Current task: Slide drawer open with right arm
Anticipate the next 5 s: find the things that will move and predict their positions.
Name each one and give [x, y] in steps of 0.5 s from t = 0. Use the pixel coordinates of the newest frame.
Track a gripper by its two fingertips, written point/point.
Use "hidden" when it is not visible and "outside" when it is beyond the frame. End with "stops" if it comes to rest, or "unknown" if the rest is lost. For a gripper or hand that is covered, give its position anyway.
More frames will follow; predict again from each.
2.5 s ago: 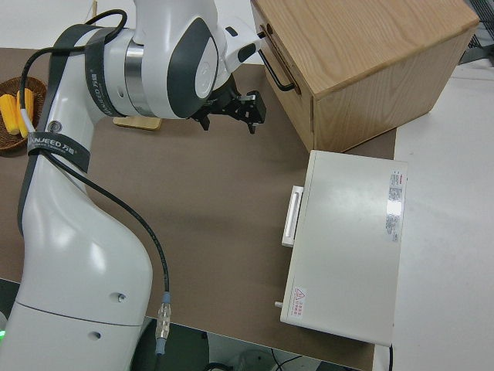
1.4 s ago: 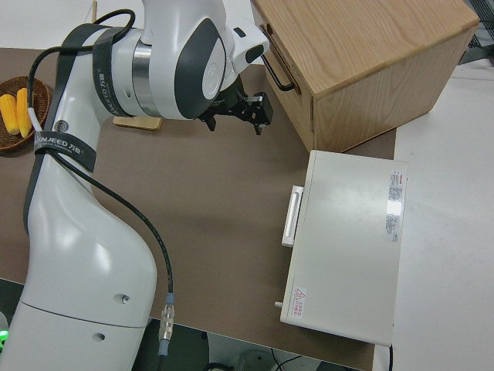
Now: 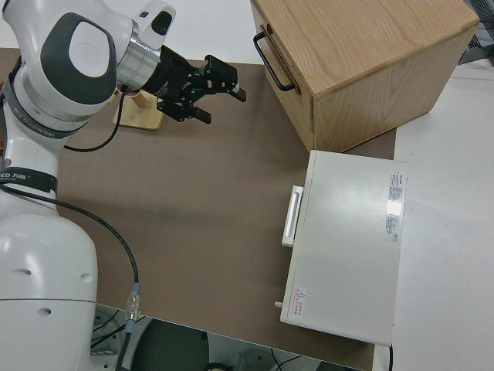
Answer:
robot's right gripper: [245, 98]/[213, 119] [232, 95]/[211, 120] [241, 75]/[229, 105] [243, 55]/[239, 89] [249, 54]/[248, 85] [266, 48]/[268, 78] [269, 48]/[270, 78] [257, 38]/[262, 68] [264, 42]/[268, 70] [275, 47]/[277, 68] [274, 53]/[275, 59]

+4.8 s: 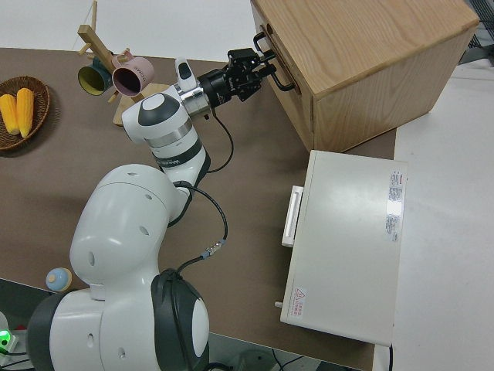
wooden drawer with black handle: [330, 46] [330, 46] [322, 50] [311, 55] [294, 62] [277, 69] [261, 76] [247, 82] [241, 84] [235, 87] [233, 88]
small green carton: hidden hidden hidden hidden hidden hidden [251, 95] [237, 101] [232, 104] [226, 106] [224, 108]
robot's right gripper: [275, 51]/[276, 65] [274, 53]/[275, 59] [270, 55]/[271, 60] [251, 63]/[252, 69] [230, 73]/[231, 78] [211, 81]/[213, 86] [194, 89]/[196, 94] [180, 96]/[182, 100] [168, 100]/[171, 105] [165, 102]/[168, 106] [158, 93]/[168, 109]

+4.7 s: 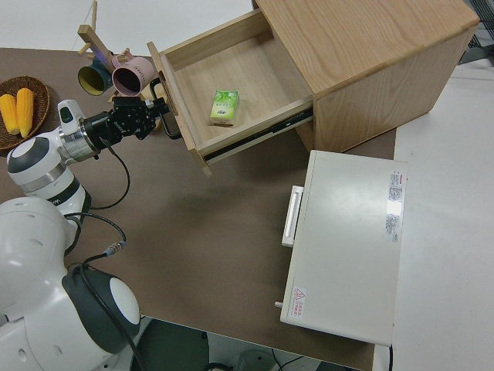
robot's right gripper: [165, 102]/[168, 107] [152, 88]/[164, 110] [142, 90]/[152, 110] [136, 103]/[140, 121] [134, 114]/[131, 130] [143, 112]/[130, 128] [154, 112]/[129, 122] [187, 118]/[151, 120] [221, 121]/[180, 120] [234, 128]/[192, 124] [248, 128]/[205, 126]

